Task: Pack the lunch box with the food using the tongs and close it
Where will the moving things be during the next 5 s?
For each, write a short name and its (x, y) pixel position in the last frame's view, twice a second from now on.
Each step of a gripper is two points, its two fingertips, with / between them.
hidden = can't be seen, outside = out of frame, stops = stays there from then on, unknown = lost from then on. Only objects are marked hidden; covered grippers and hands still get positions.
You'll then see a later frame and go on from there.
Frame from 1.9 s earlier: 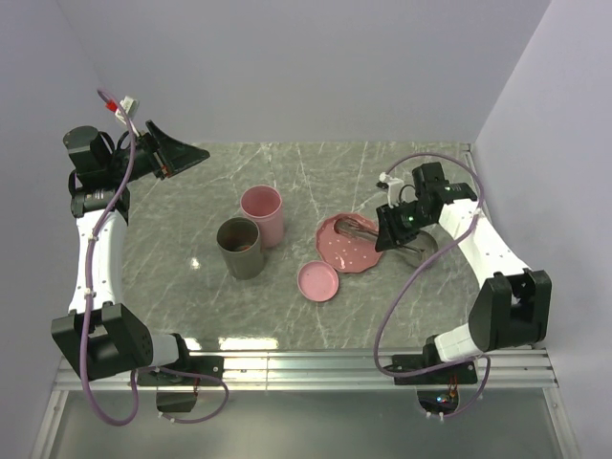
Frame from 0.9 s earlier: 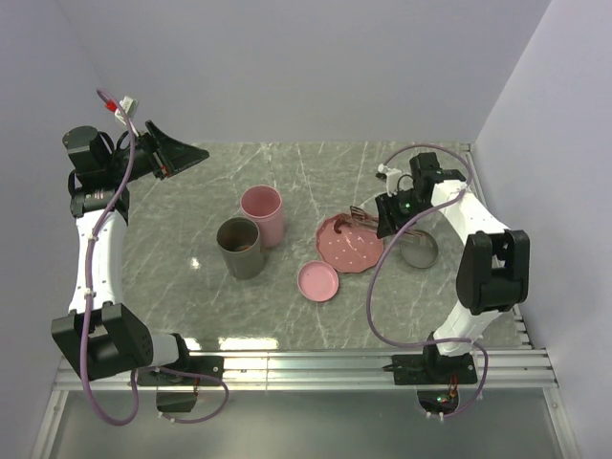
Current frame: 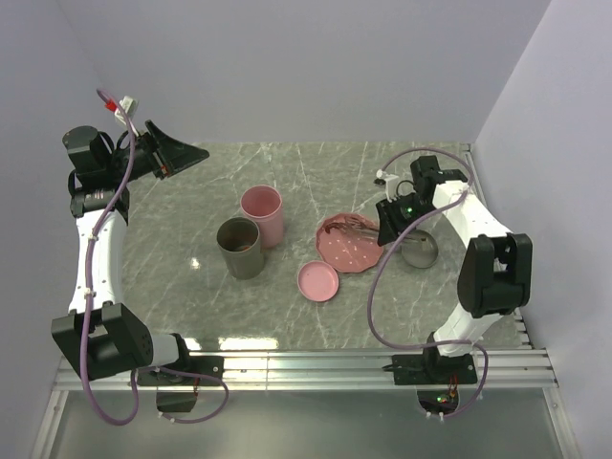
metal tongs: (380, 231) (378, 230) (375, 229) (374, 230) (367, 230) (343, 223) (301, 225) (286, 227) (320, 191) (391, 174) (395, 184)
dark red curled food piece: (333, 227) (333, 227) (333, 226) (332, 226) (320, 224) (286, 215) (248, 223) hidden (245, 249) stops
robot's right gripper: (379, 244)/(386, 240) (376, 243)/(384, 239) (371, 241)/(379, 237) (372, 243)/(377, 240) (374, 242)/(378, 240) (349, 229)/(353, 226) (301, 236)/(304, 231) (287, 239)/(293, 232) (307, 214)/(314, 208) (393, 181)/(405, 181) (386, 189)/(398, 192)

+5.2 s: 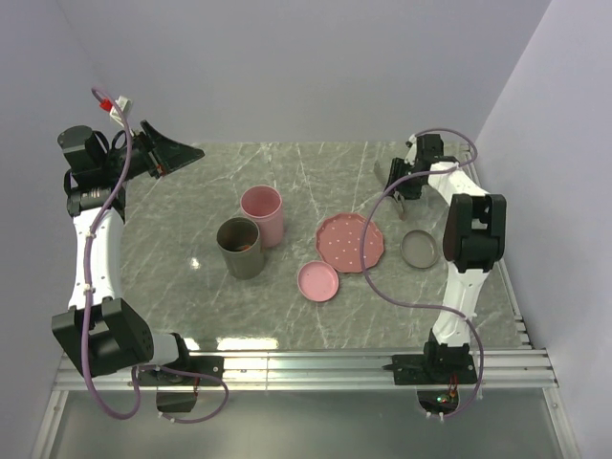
grey lid: (419, 249) (419, 249) (419, 249) (419, 249) (419, 249) (417, 244) (413, 234) (381, 186) (348, 172) (337, 170) (332, 175)
robot's left gripper: (194, 157)/(202, 151) (194, 157)/(202, 152) (191, 157)/(202, 155) (185, 174)/(204, 180) (200, 187)/(213, 201) (198, 184)/(213, 201) (198, 187)/(213, 204) (202, 191)/(214, 200) (226, 193)/(230, 196) (279, 168)/(283, 167) (318, 169)/(322, 168)
robot's right gripper: (384, 195)/(398, 198) (379, 197)/(402, 202) (386, 184)/(412, 185) (404, 232)/(430, 221) (404, 276)/(423, 263) (410, 274)/(419, 263) (403, 250)/(403, 250) (369, 196)/(369, 196) (347, 172)/(347, 172) (339, 170)/(339, 170) (333, 173)/(333, 173)

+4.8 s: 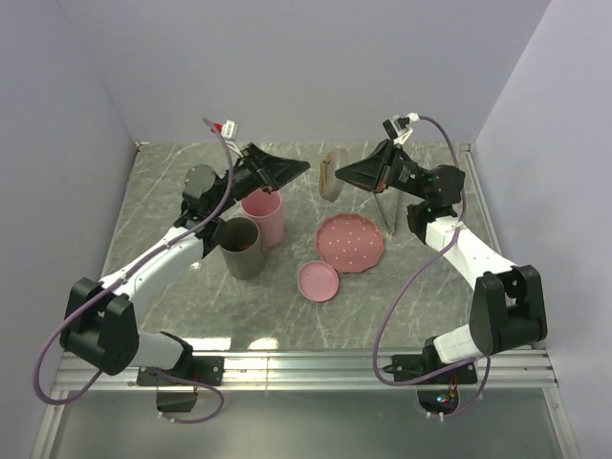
grey lid: (333, 175) (332, 175) (325, 179) (298, 196) (244, 205) (231, 229) (238, 232) (238, 234) (227, 230) (181, 225) (161, 223)
grey cylindrical container: (241, 248) (241, 248) (241, 248) (241, 248) (241, 248) (241, 248) (241, 248) (241, 248) (230, 245) (187, 239) (169, 238)
robot's left gripper: (303, 164)/(308, 163) (322, 170)/(326, 170) (323, 173)/(323, 173) (288, 192)/(288, 193) (236, 200)/(237, 201) (226, 220)/(228, 221) (237, 226)/(238, 226) (239, 229)/(241, 230) (227, 226)/(228, 226) (176, 220)/(177, 221) (153, 218)/(159, 219)
robot's right gripper: (335, 172)/(335, 172) (333, 173)/(333, 173) (330, 175)/(329, 175) (339, 193)/(346, 195) (356, 217)/(371, 209) (359, 225)/(376, 215) (359, 229)/(376, 220) stops

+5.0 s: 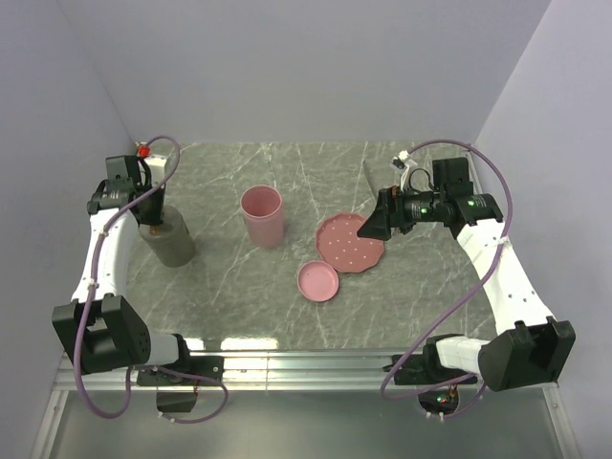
pink lid: (318, 281) (318, 281) (318, 281) (318, 281) (318, 281) (313, 277) (324, 218) (320, 183) (318, 172) stops
robot's left gripper: (152, 218)/(159, 219) (137, 213)/(169, 218) (160, 194)/(192, 200) (172, 198)/(203, 201) (171, 195)/(202, 197) (172, 192)/(203, 195) (198, 191)/(219, 198) (244, 185)/(252, 196) (279, 170)/(284, 178) (297, 162)/(302, 167) (304, 159)/(309, 161)
robot's right gripper: (358, 232)/(374, 224) (356, 239)/(374, 227) (330, 293)/(340, 265) (306, 307)/(315, 283) (303, 308)/(309, 291) (305, 295)/(305, 295) (316, 237)/(316, 237) (323, 189)/(323, 189) (324, 176)/(324, 176) (322, 169)/(322, 169) (321, 169)/(321, 169)

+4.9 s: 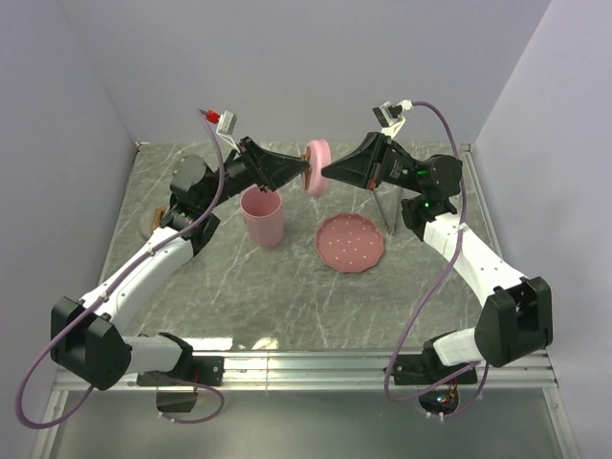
pink lid: (318, 167) (318, 167) (300, 164) (273, 174) (261, 190) (264, 197) (261, 201) (260, 202) (247, 199) (210, 190) (188, 186)
pink cylindrical container: (263, 216) (263, 216) (263, 216) (263, 216) (263, 216) (263, 216) (263, 216) (262, 218) (250, 214) (216, 205) (194, 202)
robot's left gripper: (302, 159)/(308, 162) (307, 159)/(308, 159) (293, 160)/(294, 160) (265, 158)/(266, 158) (262, 179)/(262, 179) (265, 188)/(266, 189) (263, 192)/(264, 193) (262, 196)/(263, 196) (253, 190)/(254, 191) (211, 181)/(212, 181) (182, 176)/(183, 177)
robot's right gripper: (322, 169)/(322, 169) (321, 169)/(321, 169) (325, 170)/(324, 169) (356, 158)/(373, 157) (376, 168)/(400, 165) (375, 173)/(400, 171) (375, 173)/(399, 171) (374, 176)/(398, 175) (373, 178)/(398, 177) stops

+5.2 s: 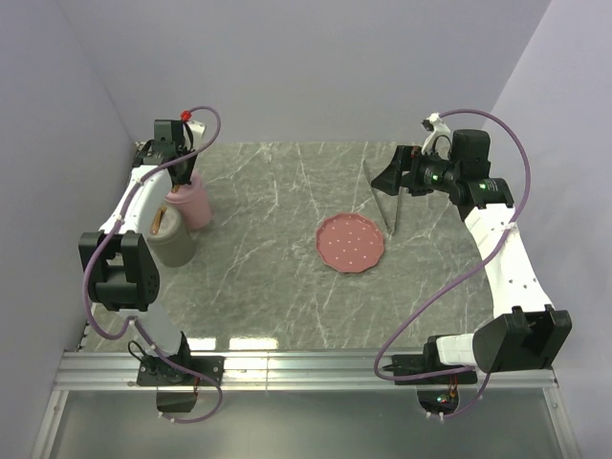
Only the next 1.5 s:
robot's left gripper: (178, 177)/(180, 177) (164, 176)/(182, 181) (165, 151)/(199, 161) (192, 170)/(223, 180)
robot's right gripper: (373, 182)/(397, 181) (372, 182)/(396, 181) (374, 185)/(398, 182) (383, 219)/(409, 209)

